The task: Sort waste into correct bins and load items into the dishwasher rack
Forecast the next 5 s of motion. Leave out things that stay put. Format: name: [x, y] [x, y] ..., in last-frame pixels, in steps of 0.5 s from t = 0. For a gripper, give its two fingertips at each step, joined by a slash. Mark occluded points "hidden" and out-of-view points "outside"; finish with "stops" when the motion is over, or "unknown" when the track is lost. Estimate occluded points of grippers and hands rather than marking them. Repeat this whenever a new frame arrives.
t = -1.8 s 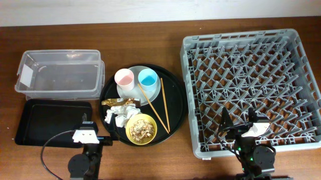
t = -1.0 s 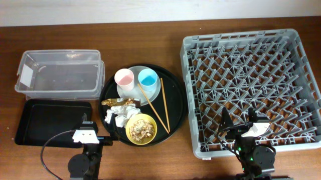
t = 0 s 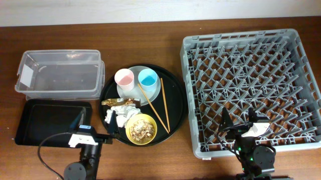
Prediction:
crumpled white napkin: [122, 116] [122, 116] [122, 116] [122, 116] [122, 116] [123, 117] [123, 120] [123, 123] [116, 117] [99, 99] [81, 80]
yellow bowl: [141, 129] [141, 129] [141, 129] [141, 129] [141, 129] [141, 129] [143, 129] [146, 130] stops
food scraps: [141, 130] [141, 130] [141, 130] [141, 130] [141, 130] [141, 130] [144, 130] [146, 131] stops
robot's left gripper: [86, 108]/[114, 111] [86, 114]/[117, 123] [97, 101]/[124, 103] [108, 114]/[108, 114] [116, 118]/[126, 112] [117, 121]/[126, 117] [114, 124]/[126, 119] [118, 116]/[133, 110] [127, 122]/[127, 122] [121, 109]/[121, 109] [78, 65]/[78, 65]

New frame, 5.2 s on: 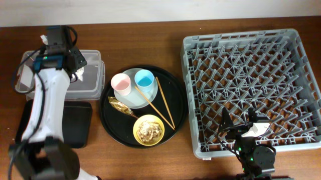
crumpled white napkin: [74, 73] [76, 77] [78, 82] stops
gold and brown wrapper: [122, 107] [122, 107] [122, 107] [122, 107] [122, 109] [81, 78] [75, 73] [83, 78] stops
robot's left gripper: [68, 65]/[75, 61] [84, 75]/[84, 75] [122, 116]/[137, 109] [126, 117]/[134, 112] [127, 114]/[127, 114] [92, 83]/[92, 83] [71, 81]/[86, 67] [120, 85]/[122, 85] [162, 121]/[170, 123] [161, 128]/[166, 130] [146, 125]/[151, 127]

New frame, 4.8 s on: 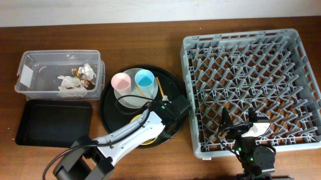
yellow bowl: [144, 129] [141, 129] [141, 129] [135, 125] [129, 120] [98, 119] [67, 117] [51, 108] [48, 106] [49, 103] [68, 99]
food scraps: hidden hidden hidden hidden hidden hidden [64, 120] [52, 117] [52, 124] [52, 130] [52, 130]
robot's left gripper: [155, 127]/[160, 129] [151, 127]/[155, 128] [156, 130]/[162, 131] [153, 126]/[153, 126] [145, 123]/[145, 123] [90, 105]/[90, 105] [70, 105]/[70, 105] [55, 99]/[55, 99] [41, 104]/[41, 104] [41, 103]/[41, 103] [42, 101]/[42, 101]

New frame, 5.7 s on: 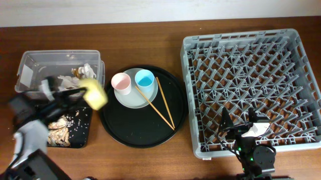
yellow bowl: [94, 93] [120, 120] [124, 122] stops
wooden chopstick: [154, 108] [154, 108] [154, 108] [154, 108] [154, 108] [154, 108] [154, 108] [154, 109] [162, 96] [198, 75] [211, 80]
robot's left gripper: [92, 89]/[92, 89] [140, 117]/[140, 117] [131, 121]/[132, 121] [116, 98]/[134, 95] [45, 87]/[68, 68] stops
robot's right gripper: [225, 108]/[249, 109] [225, 108]/[249, 109] [226, 109]/[250, 109] [226, 84]/[254, 81] [176, 102]/[186, 98] [153, 120]/[160, 114] [152, 114]/[159, 109] [154, 113]/[156, 111] [153, 96]/[153, 96] [208, 75]/[208, 75] [209, 79]/[211, 79]

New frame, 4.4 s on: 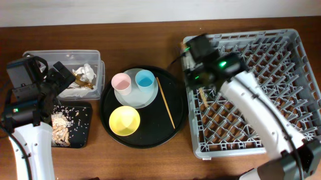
wooden chopstick: [195, 75] [212, 76] [206, 95] [205, 98] stops
wooden chopstick: [166, 102] [166, 102] [166, 102] [166, 102] [166, 102] [166, 102] [177, 97] [196, 87] [216, 78] [212, 82] [211, 89]
robot's right gripper: [198, 76]/[199, 76] [211, 79]/[211, 79] [204, 80]/[210, 80] [166, 92]/[171, 90] [164, 99]/[168, 98] [162, 102]/[167, 101] [168, 102]/[169, 101] [170, 82]/[170, 82] [216, 80]/[216, 80] [211, 83]/[214, 83] [202, 73]/[209, 72]

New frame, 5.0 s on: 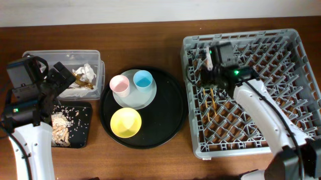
blue cup: [143, 81] [143, 81] hidden hidden hidden [160, 60] [174, 57] [186, 56] [186, 56] [190, 54] [193, 51]
robot's right gripper: [202, 73]/[209, 72] [152, 59]/[158, 56] [139, 80]/[144, 76] [136, 90]/[140, 86] [138, 89]/[141, 87] [145, 86]/[145, 86] [193, 48]/[194, 48] [192, 56]/[192, 56] [191, 58]/[191, 58] [197, 60]/[197, 60] [197, 61]/[197, 60]

